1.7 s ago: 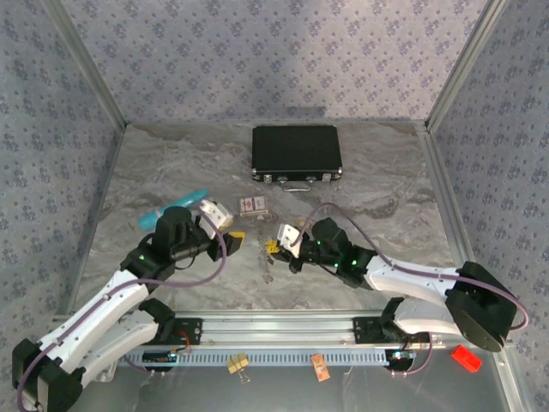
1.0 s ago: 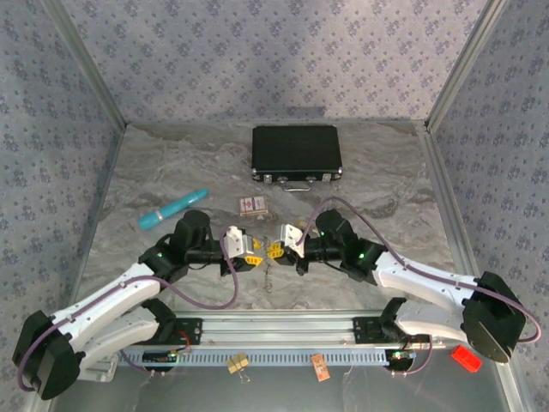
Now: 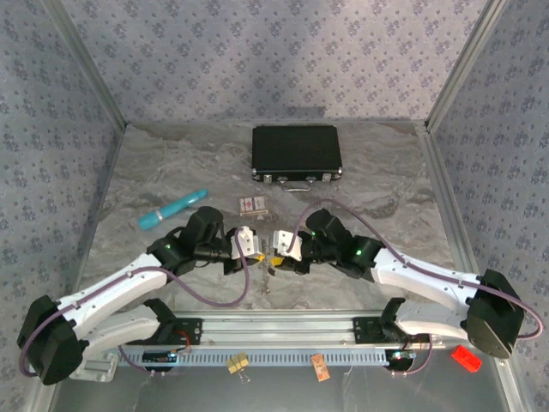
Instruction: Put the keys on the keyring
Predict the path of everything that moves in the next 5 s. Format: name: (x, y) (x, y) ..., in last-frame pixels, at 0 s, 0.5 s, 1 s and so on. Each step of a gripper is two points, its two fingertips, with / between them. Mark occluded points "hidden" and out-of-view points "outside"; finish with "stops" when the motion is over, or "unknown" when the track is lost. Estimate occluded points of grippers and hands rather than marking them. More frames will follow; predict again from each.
robot's right gripper: (271, 260)/(272, 251) (268, 260)/(268, 254) (266, 260)/(267, 256) (268, 257)/(268, 257) (268, 255)/(268, 254) (268, 256)/(268, 256) (272, 259)/(273, 250) (270, 260)/(270, 255) (270, 259)/(270, 259) (269, 258)/(269, 258) (287, 247)/(292, 236)

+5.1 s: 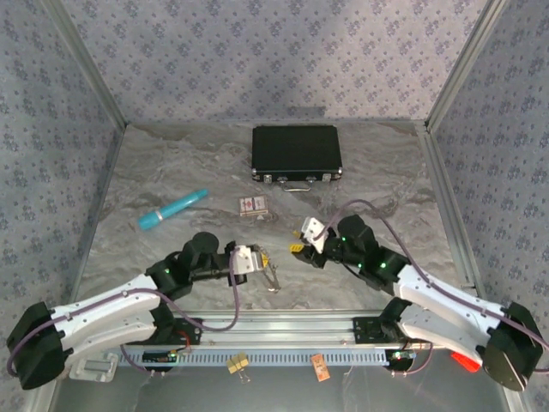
black-headed key: (274, 270) (274, 266) (275, 267) (270, 264) (269, 262) stops
yellow-tagged key: (304, 224) (304, 224) (304, 224) (304, 224) (307, 226) (311, 229) (315, 231) hidden hidden (307, 255) (307, 255)
robot's left gripper: (266, 260)/(266, 260) (268, 255)/(268, 255) (266, 256)/(266, 256) (262, 253)/(262, 253) (261, 250)/(261, 250) stops
robot's right gripper: (289, 245)/(294, 235) (314, 230)/(323, 225) (314, 229)/(323, 226) (317, 226)/(327, 225) (312, 218)/(320, 217) (306, 226)/(315, 222) (312, 227)/(314, 226) (306, 238)/(307, 238) (304, 250)/(304, 250) (297, 247)/(307, 245) (298, 247)/(307, 245)

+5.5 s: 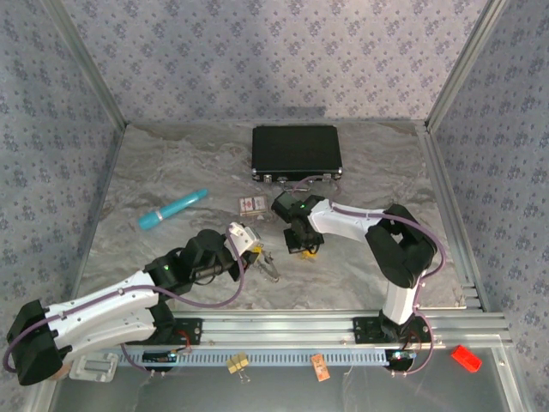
yellow-tagged key: (307, 256) (298, 244) (289, 237) (275, 244) (266, 251) (262, 257) (261, 260) (261, 260) (260, 259) (266, 244) (273, 242)
robot's right gripper: (302, 248)/(302, 247) (298, 239)/(299, 239) (293, 230)/(294, 230) (277, 245)/(277, 244) (268, 248)/(268, 248) (266, 248)/(266, 248) (268, 252)/(268, 252) (266, 252)/(266, 252) (264, 250)/(264, 250) (264, 241)/(264, 241) (271, 236)/(271, 236)

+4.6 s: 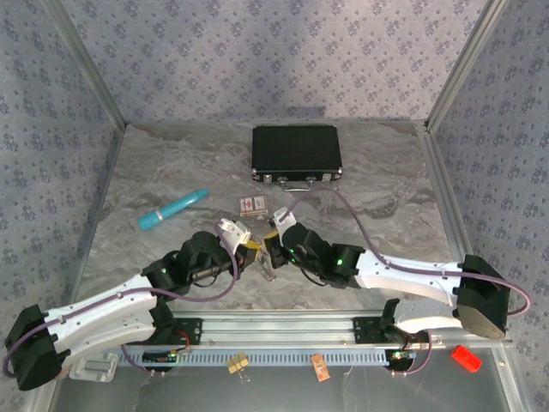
large metal keyring disc: (262, 257) (263, 257) (262, 259) (263, 267) (263, 264) (256, 249) (258, 237) (256, 251) stops
black-headed key: (262, 259) (263, 257) (265, 264) (266, 274) (270, 273) (262, 255) (274, 233) (260, 257) stops
yellow-tagged key: (268, 240) (274, 243) hidden (305, 266) stops
robot's left gripper: (259, 247)/(259, 247) (258, 245)/(258, 245) (259, 251)/(259, 251) (262, 260)/(262, 260) (266, 262)/(266, 262) (235, 220)/(235, 220) (252, 240)/(252, 240) (236, 259)/(254, 268) (213, 242)/(233, 240) (219, 260)/(229, 256) (226, 256)/(230, 254)
robot's right gripper: (267, 238)/(267, 238) (271, 236)/(272, 236) (303, 243)/(303, 243) (303, 256)/(314, 253) (306, 238)/(318, 237) (308, 236)/(319, 234) (310, 235)/(320, 234) (310, 236)/(320, 234) (305, 238)/(315, 237) (301, 239)/(311, 238) (301, 241)/(310, 239)

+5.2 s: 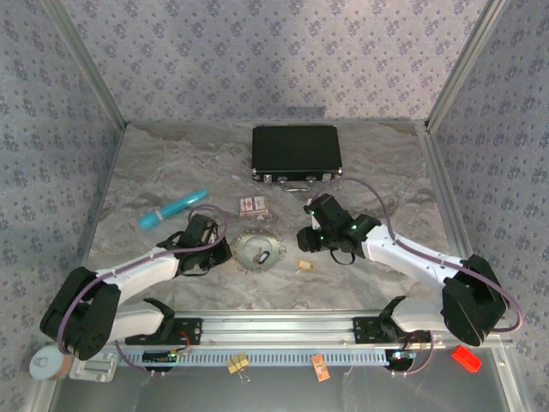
robot's left gripper: (229, 254)/(229, 253) (228, 251)/(229, 250) (219, 245)/(226, 243) (231, 229)/(242, 229) stops
robot's right gripper: (301, 241)/(310, 239) (301, 242)/(310, 240) (291, 241)/(300, 239) (283, 233)/(292, 230) (279, 239)/(287, 234) (276, 241)/(282, 238) (278, 243)/(281, 241) (280, 240)/(281, 240) (277, 238)/(278, 238) (275, 241)/(278, 239) (277, 243)/(280, 241)

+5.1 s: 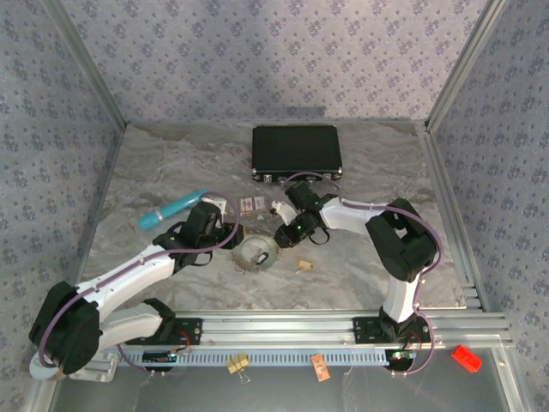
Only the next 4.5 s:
black-headed key: (260, 257) (258, 258) (258, 258) (256, 258) (254, 259) (256, 264) (256, 267) (256, 271) (248, 277) (245, 282)
robot's left gripper: (229, 230)/(241, 230) (229, 230)/(241, 230) (229, 230)/(241, 230) (228, 224)/(239, 225) (242, 228)/(248, 233) (254, 237)/(257, 243) (256, 240)/(258, 245) (258, 250)/(258, 250) stops
robot's right gripper: (277, 243)/(281, 241) (274, 242)/(277, 241) (274, 241)/(275, 241) (273, 241)/(274, 241) (267, 238)/(267, 238) (260, 241)/(260, 241) (260, 243)/(260, 243) (260, 250)/(260, 249) (268, 247)/(271, 235) (269, 262)/(270, 255)

